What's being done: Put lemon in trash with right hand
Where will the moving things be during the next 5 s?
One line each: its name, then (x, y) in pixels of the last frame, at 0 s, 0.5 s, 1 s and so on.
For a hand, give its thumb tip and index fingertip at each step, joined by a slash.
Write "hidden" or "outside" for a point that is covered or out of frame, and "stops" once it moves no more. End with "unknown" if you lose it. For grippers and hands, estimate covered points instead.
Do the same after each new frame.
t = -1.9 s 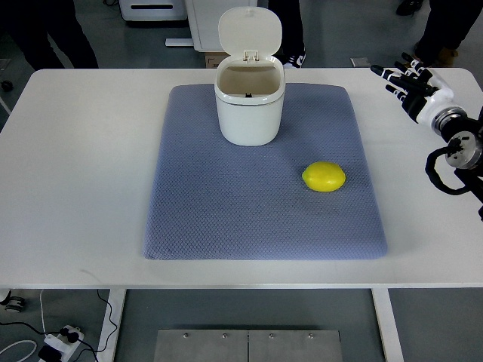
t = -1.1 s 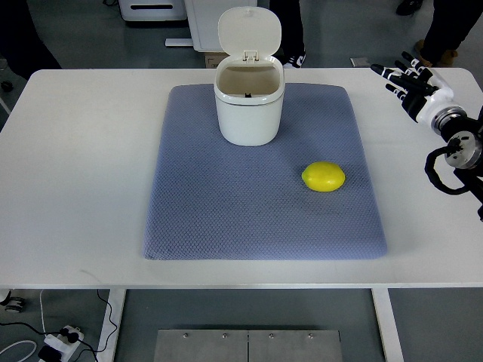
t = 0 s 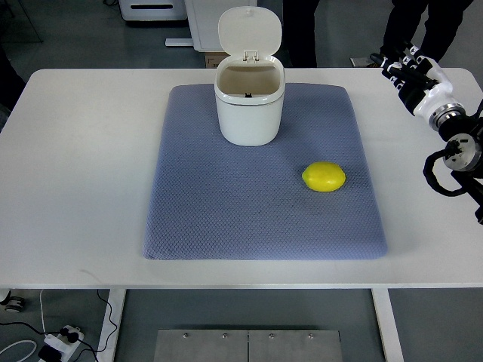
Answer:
black and white robot hand: (371, 57)/(402, 41) (372, 79)/(403, 45) (373, 125)/(392, 68) (366, 182)/(368, 113) (346, 200)/(336, 130) (339, 206)/(326, 141) (335, 202)/(321, 149) (331, 195)/(317, 155) (327, 199)/(313, 151) (321, 196)/(308, 155) (319, 189)/(308, 157)

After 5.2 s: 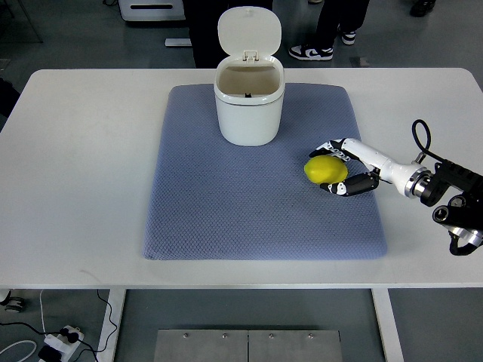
yellow lemon: (326, 170) (358, 121) (352, 86) (336, 56) (283, 60) (265, 65) (262, 66) hidden hidden hidden hidden
black and white robot hand: (320, 186)/(309, 155) (350, 136)/(342, 104) (343, 103)/(335, 69) (327, 73)/(320, 37) (275, 76)/(267, 43) (256, 80)/(249, 49) (256, 87)/(247, 43) (261, 96)/(251, 30) (282, 101)/(273, 30) (319, 101)/(321, 36) (340, 91)/(363, 44)

